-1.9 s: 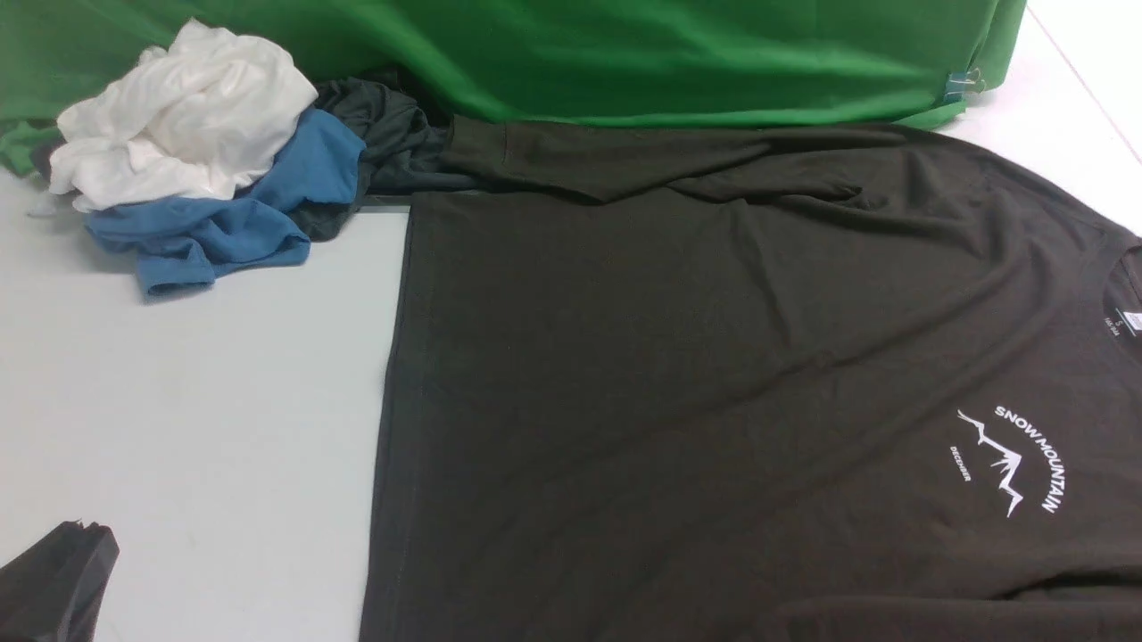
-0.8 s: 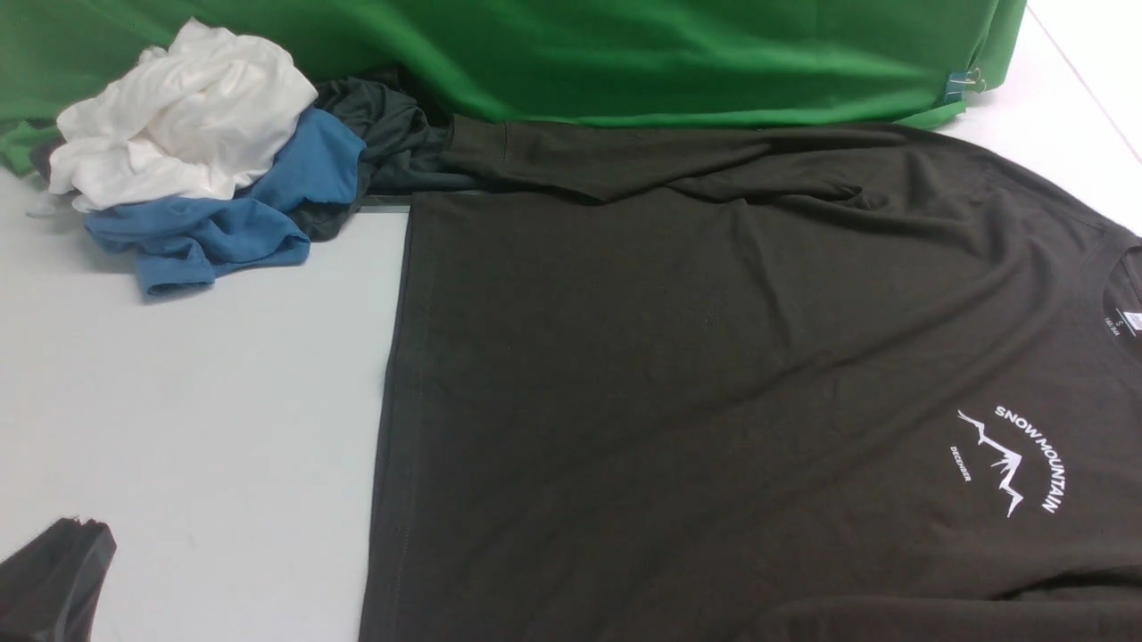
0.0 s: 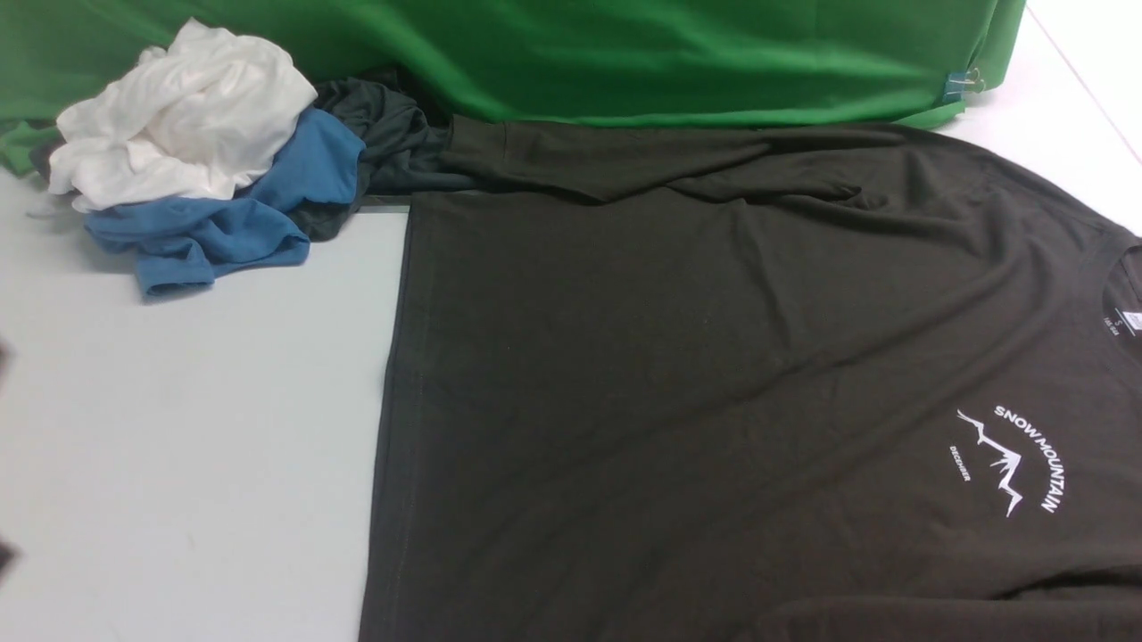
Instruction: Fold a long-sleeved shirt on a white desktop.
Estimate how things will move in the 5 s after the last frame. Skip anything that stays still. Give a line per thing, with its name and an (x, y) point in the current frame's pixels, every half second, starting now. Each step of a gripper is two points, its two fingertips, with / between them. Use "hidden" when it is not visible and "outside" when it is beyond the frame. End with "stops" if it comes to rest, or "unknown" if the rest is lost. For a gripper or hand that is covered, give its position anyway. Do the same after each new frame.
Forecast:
robot's left gripper: outside (416, 543)/(428, 560) outside outside outside outside outside outside outside outside outside

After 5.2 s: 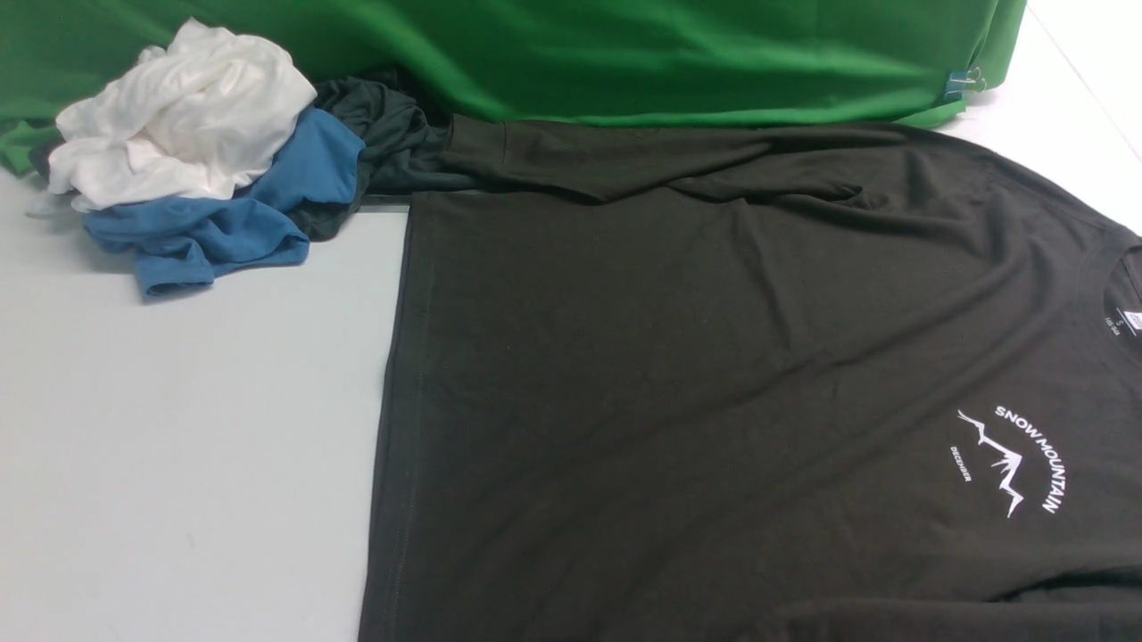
robot's left gripper: outside outside (608, 598)/(609, 602) (566, 503)/(568, 506) (489, 387)/(530, 433) (605, 630)/outside (591, 567)/(643, 628) (562, 518)/(577, 535) (564, 519)/(566, 522) (545, 413)/(546, 415) (568, 502)/(586, 536)

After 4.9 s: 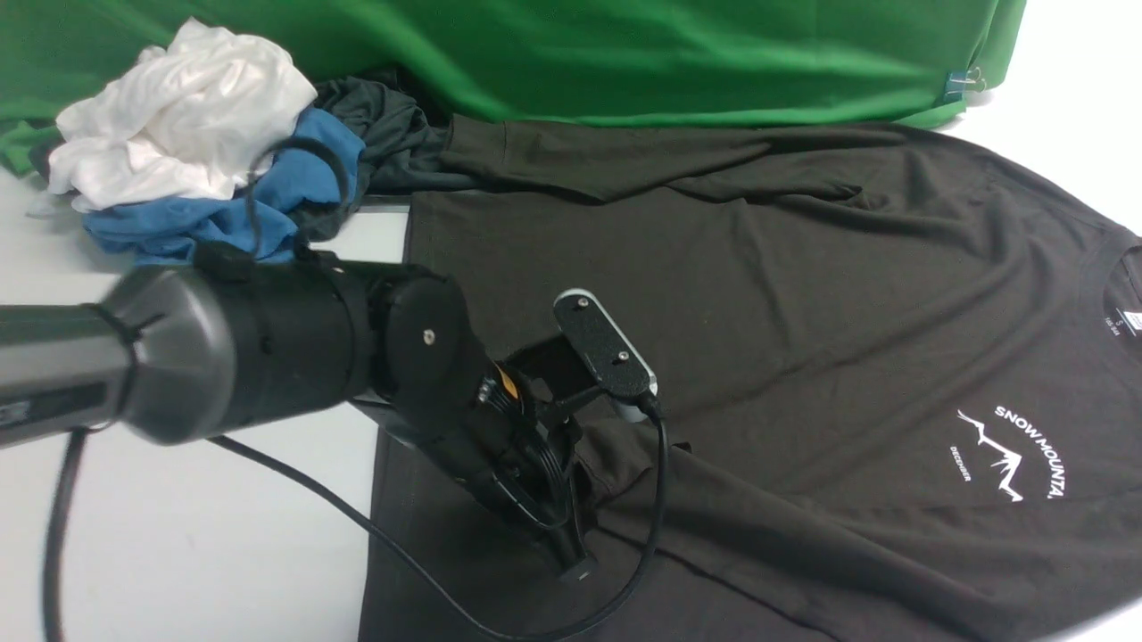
robot's left gripper: (573, 508)/(583, 526) (554, 494)/(571, 543) (551, 484)/(552, 488) (573, 366)/(574, 369) (506, 308)/(520, 330) (471, 380)/(507, 405) (475, 383)/(512, 410) (489, 406)/(504, 415) (472, 415)/(474, 417) (482, 411)/(497, 420) (482, 401)/(524, 426)

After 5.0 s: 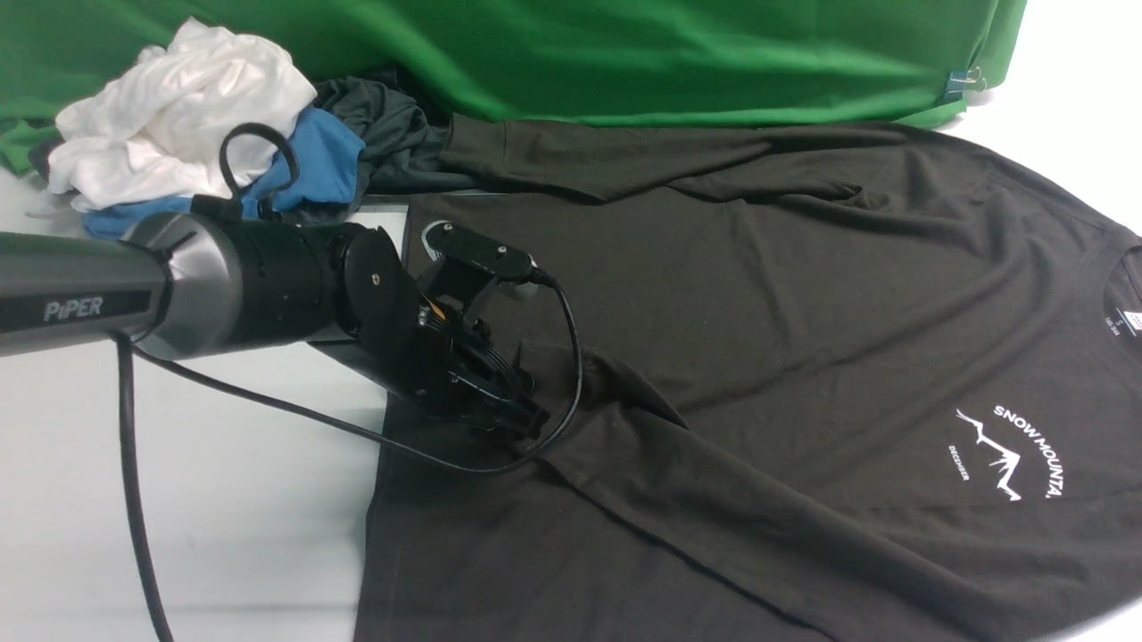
robot's left gripper: (482, 401)/(524, 426) (499, 418)/(509, 425) (484, 416)/(493, 421) (442, 433)/(452, 439) (413, 488)/(424, 495) (384, 508)/(438, 539) (441, 394)/(444, 396) (434, 384)/(436, 385) (433, 388)/(435, 390) (430, 398)/(433, 400) (428, 399)/(430, 400)
robot's right gripper: outside outside outside outside (1085, 585)/(1119, 567) (929, 491)/(975, 470) (769, 494)/(810, 446) (779, 537)/(809, 493) (787, 504)/(789, 500) (775, 452)/(777, 449) (785, 426)/(795, 416)

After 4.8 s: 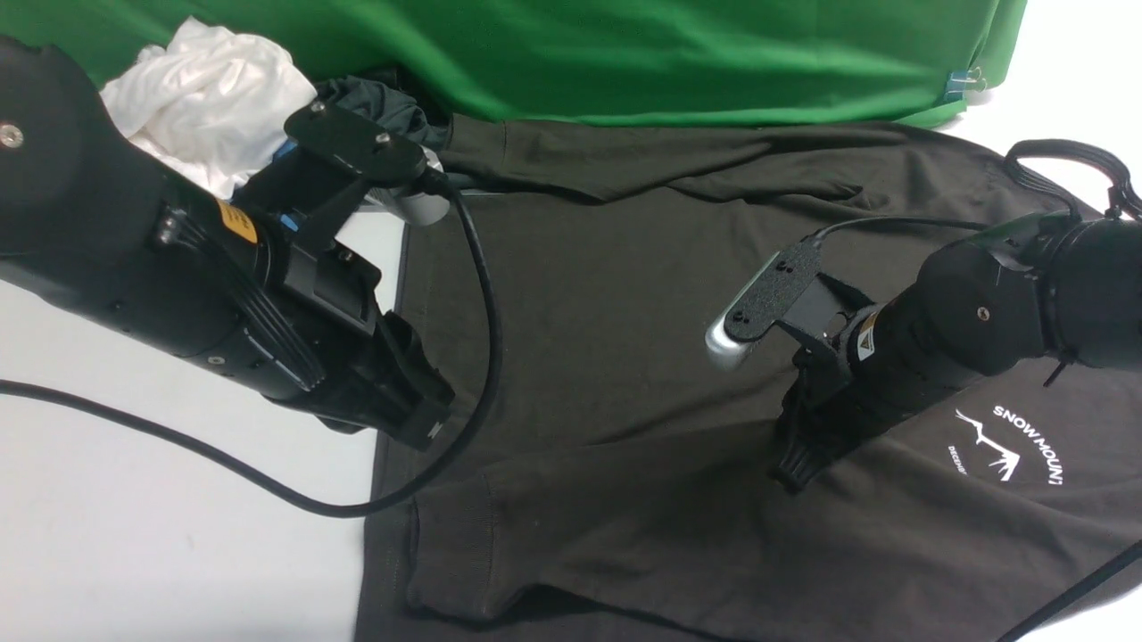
robot's left gripper: (431, 398)/(433, 400) (390, 401)/(393, 403) (405, 334)/(407, 336) (354, 327)/(356, 329) (346, 352)/(348, 354) (345, 351)/(348, 354) (336, 346)/(339, 349) (329, 334)/(331, 336) stops
robot's right gripper: (792, 429)/(795, 427) (770, 411)/(820, 368) (798, 191)/(845, 162) (736, 104)/(780, 74) (755, 147)/(797, 121) (772, 149)/(776, 147) (761, 126)/(765, 124) (757, 171)/(786, 166) (707, 83)/(748, 61) (681, 174)/(705, 159) (681, 190)/(683, 188)

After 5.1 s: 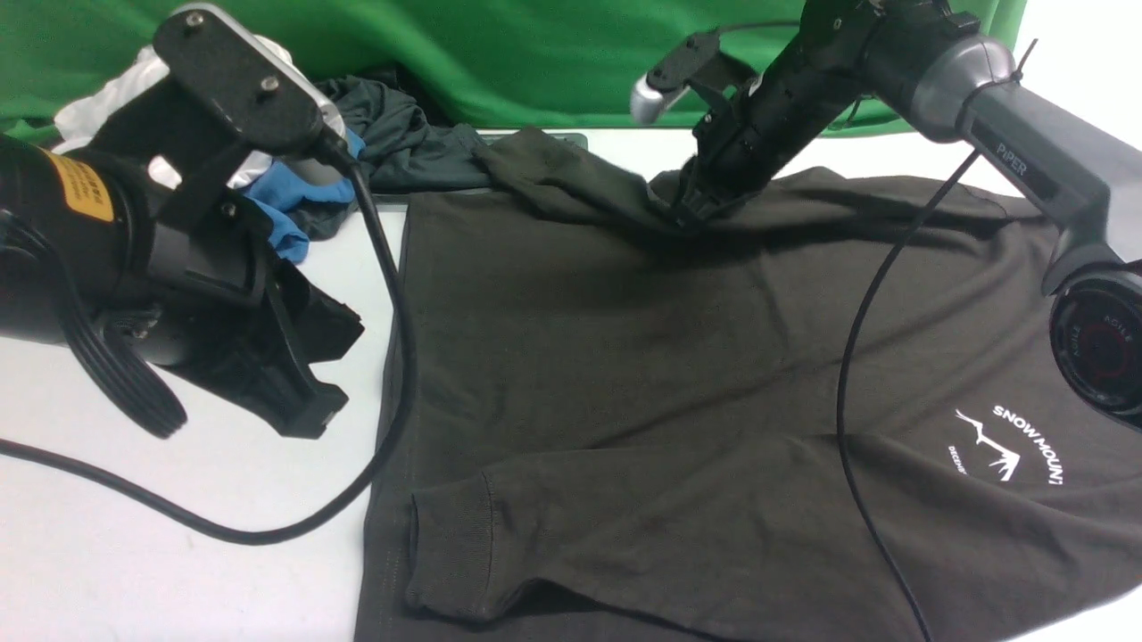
robot's right gripper: (684, 215)/(687, 212) (643, 150)/(684, 125) (626, 207)/(661, 187) (635, 186)/(644, 180) (639, 158)/(664, 144) (638, 187)/(660, 176) (646, 185)/(649, 183) (628, 181)/(631, 179) (601, 241)/(612, 234) (601, 180)/(637, 169) (602, 197)/(648, 190)

